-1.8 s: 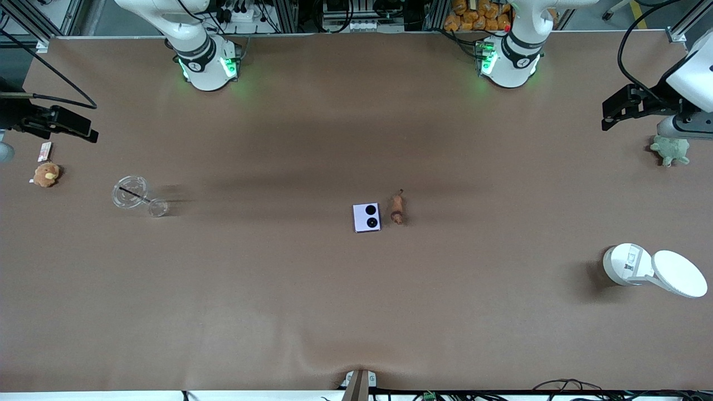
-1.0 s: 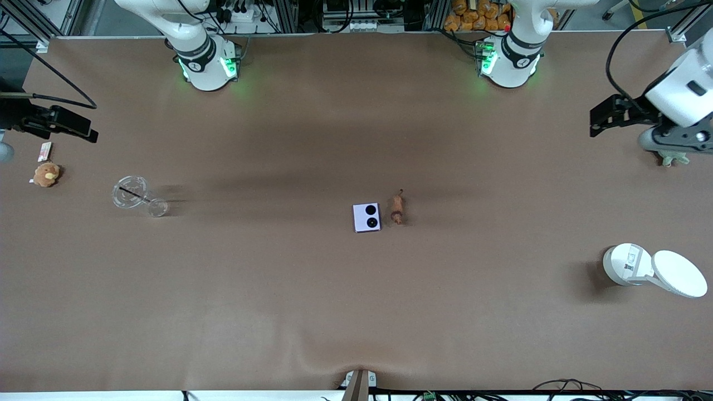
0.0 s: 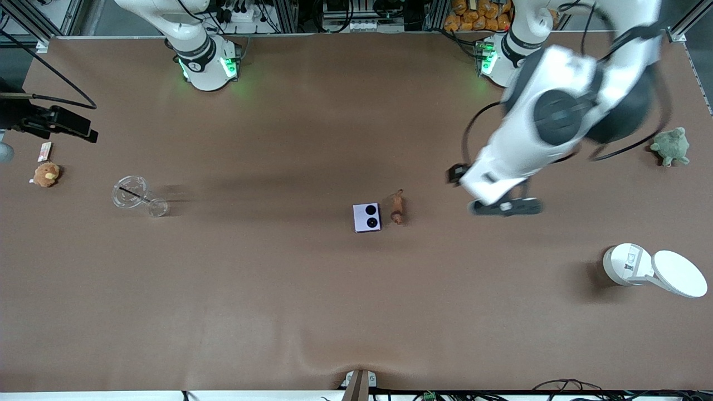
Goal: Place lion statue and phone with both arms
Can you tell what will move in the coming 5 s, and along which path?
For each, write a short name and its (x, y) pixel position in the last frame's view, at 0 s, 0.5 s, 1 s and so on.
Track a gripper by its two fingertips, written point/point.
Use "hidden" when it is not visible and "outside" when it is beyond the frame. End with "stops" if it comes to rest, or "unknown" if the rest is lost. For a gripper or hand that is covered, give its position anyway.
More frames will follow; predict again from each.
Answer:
brown lion statue: (398, 207) hidden hidden hidden hidden hidden hidden (575, 245) (588, 246) (584, 250) (580, 257)
robot's left gripper: (458, 183)/(498, 183) (401, 200)/(436, 197) (387, 213)/(418, 208) (381, 211)/(410, 208) (387, 212)/(405, 209) (398, 223)/(410, 221) (485, 253)/(498, 250) (560, 258)/(574, 257) (582, 255)/(595, 255) (576, 256)/(590, 257) (574, 264)/(588, 265)
robot's right gripper: (52, 135)/(95, 138) (52, 134)/(95, 137) (52, 134)/(95, 137) (53, 134)/(96, 137) (52, 136)/(95, 139) (53, 136)/(96, 139) (83, 141)/(127, 140) (152, 178)/(192, 172) (245, 218)/(278, 207) (314, 217)/(345, 212) (336, 217)/(365, 214)

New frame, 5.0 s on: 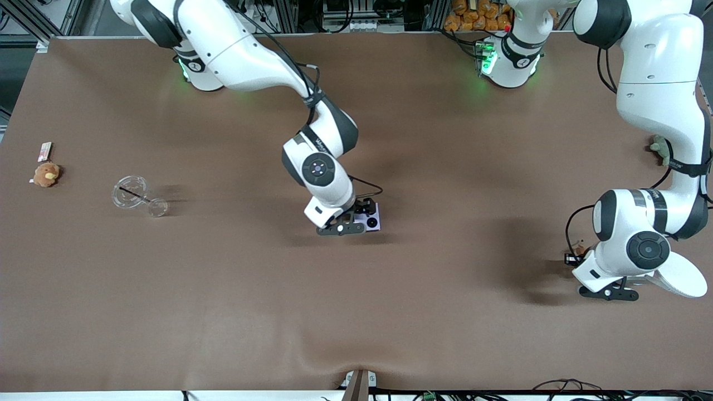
lavender folded phone: (367, 217) (367, 217) (367, 217) (347, 223) (294, 232) (246, 232) (220, 226) (195, 219) (200, 212) stops
robot's left gripper: (574, 265)/(588, 266) (572, 273)/(586, 274) (566, 273)/(587, 274) (564, 276)/(599, 278) (574, 269)/(614, 271) (578, 237)/(623, 238) (600, 166)/(650, 165) (603, 123)/(654, 123) stops
robot's right gripper: (337, 216)/(366, 214) (349, 212)/(376, 210) (354, 215)/(380, 212) (339, 215)/(363, 215) (279, 217)/(307, 219) (211, 217)/(239, 219) (179, 217)/(205, 218) (183, 210)/(207, 209) (188, 203)/(211, 201) (178, 206)/(206, 204) (155, 229)/(189, 222)

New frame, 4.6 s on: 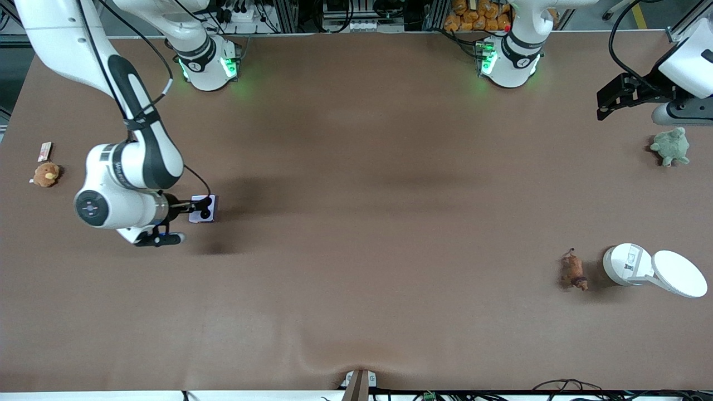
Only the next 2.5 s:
robot's right gripper: (176, 208)/(204, 206) (151, 229)/(187, 221) (85, 208)/(132, 197) (25, 143)/(76, 137) (34, 142)/(80, 139) (39, 133)/(84, 131)

